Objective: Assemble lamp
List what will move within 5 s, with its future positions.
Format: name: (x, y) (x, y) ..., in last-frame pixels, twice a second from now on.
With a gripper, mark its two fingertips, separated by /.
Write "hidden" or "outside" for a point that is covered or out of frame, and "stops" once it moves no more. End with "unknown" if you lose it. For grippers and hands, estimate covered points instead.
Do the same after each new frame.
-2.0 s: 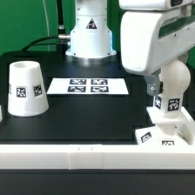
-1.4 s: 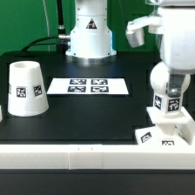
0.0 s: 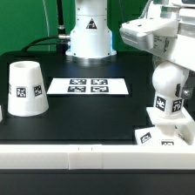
gripper: (181, 95)/(162, 85) (168, 95)/(166, 84) (160, 94)/(174, 85) (155, 92)/(181, 86) (153, 91)/(189, 89) (150, 90)/(189, 91) (155, 88)/(191, 93) (162, 86)/(189, 94) (160, 80)/outside (153, 70)/outside (153, 70)/outside

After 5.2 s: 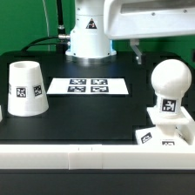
white lamp shade: (27, 89) (27, 89) (27, 89) (27, 89) (27, 89) (27, 89) (27, 89) (27, 89) (36, 88) (55, 82) (78, 69)
gripper: (147, 64)/(190, 62) (81, 58)/(120, 55) (81, 59)/(120, 56) (52, 57)/(87, 54) (52, 58)/(86, 55) (30, 58)/(64, 55) (27, 69)/(61, 66) (34, 71)/(55, 69) (46, 71)/(48, 71) (63, 68)/(66, 68) (106, 38)/(109, 38)

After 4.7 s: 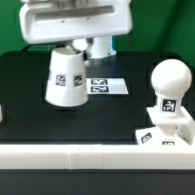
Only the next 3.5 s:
white lamp shade: (67, 78) (85, 63) (114, 46) (149, 28) (160, 32) (158, 66) (156, 83) (150, 88)
white lamp bulb: (171, 87) (171, 87) (171, 87) (179, 84) (166, 86) (159, 84) (156, 82) (151, 82)
white lamp base: (165, 133) (165, 133) (165, 133) (167, 131) (159, 133) (154, 131) (151, 130) (147, 129)
gripper: (82, 60)/(84, 59) (109, 33)/(112, 33) (117, 30)/(120, 30) (169, 2)/(173, 2) (184, 3)/(188, 2) (177, 41)/(180, 40) (177, 60)/(180, 60) (164, 57)/(189, 55)

